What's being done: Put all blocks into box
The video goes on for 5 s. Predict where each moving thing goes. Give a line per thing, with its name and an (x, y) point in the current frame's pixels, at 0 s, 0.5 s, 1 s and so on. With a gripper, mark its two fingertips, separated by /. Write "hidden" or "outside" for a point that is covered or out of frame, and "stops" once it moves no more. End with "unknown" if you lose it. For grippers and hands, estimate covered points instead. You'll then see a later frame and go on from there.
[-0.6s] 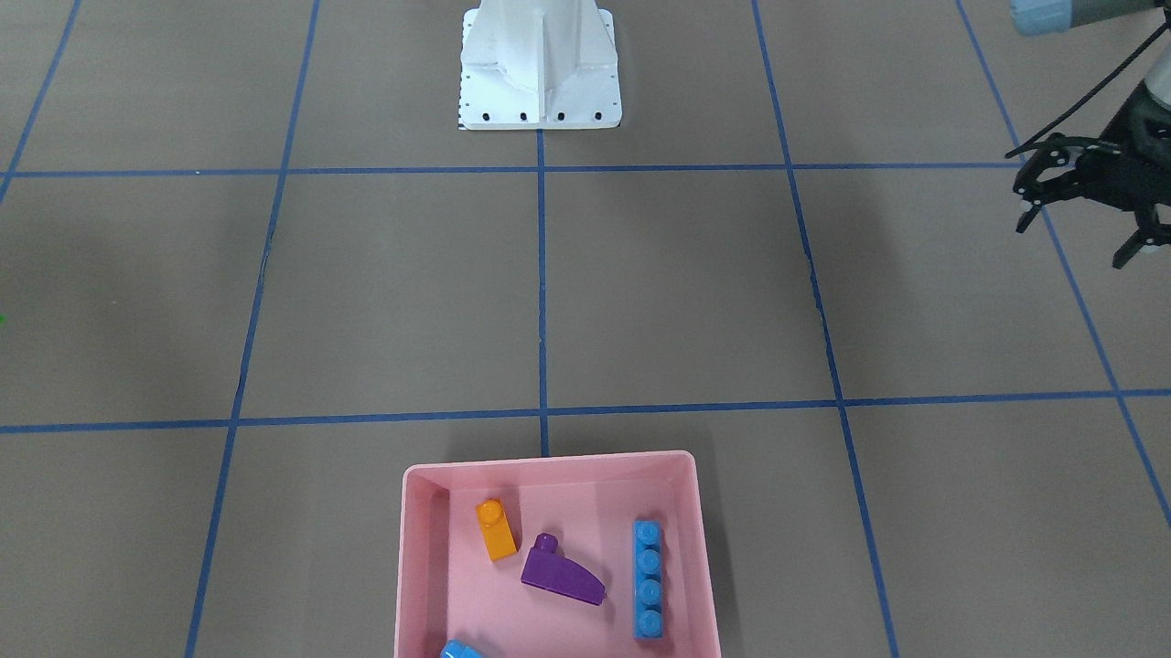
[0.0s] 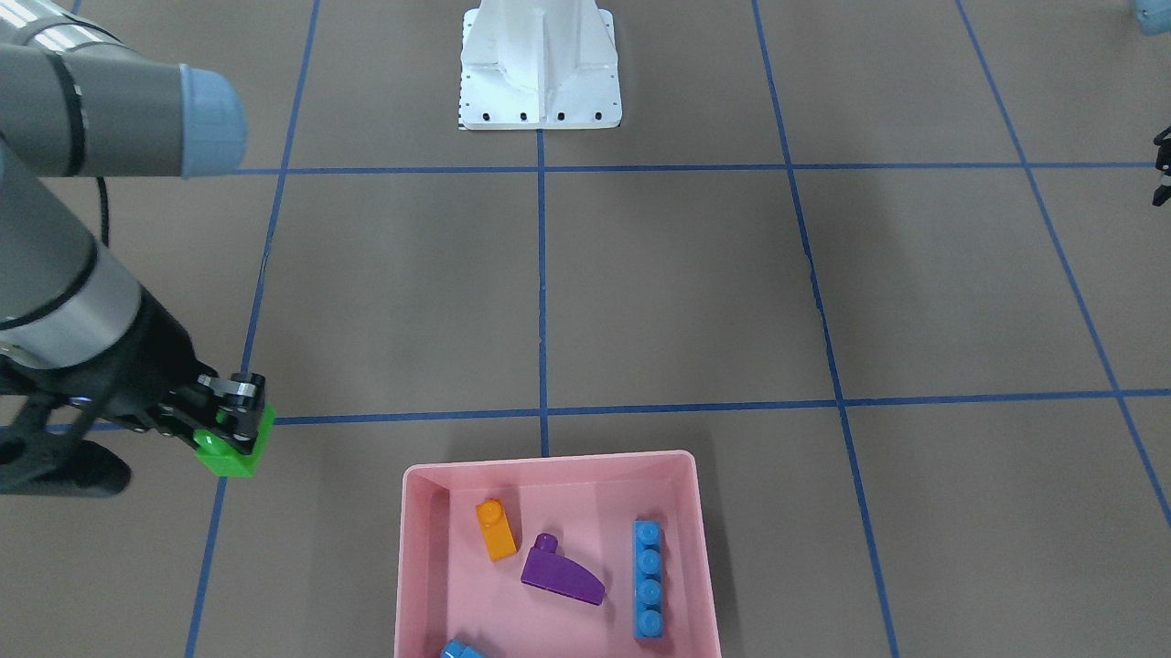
green block: (236, 442) (334, 497) (431, 552) (458, 577) (459, 592) stops
robot's left gripper: outside/(1160, 200) outside outside outside outside outside outside stops
robot's right gripper: (261, 442)/(225, 440) (415, 531)/(381, 527) (475, 558)/(444, 553) (490, 555)/(420, 543) (398, 513)/(305, 508) (141, 476)/(36, 490) outside outside outside outside outside

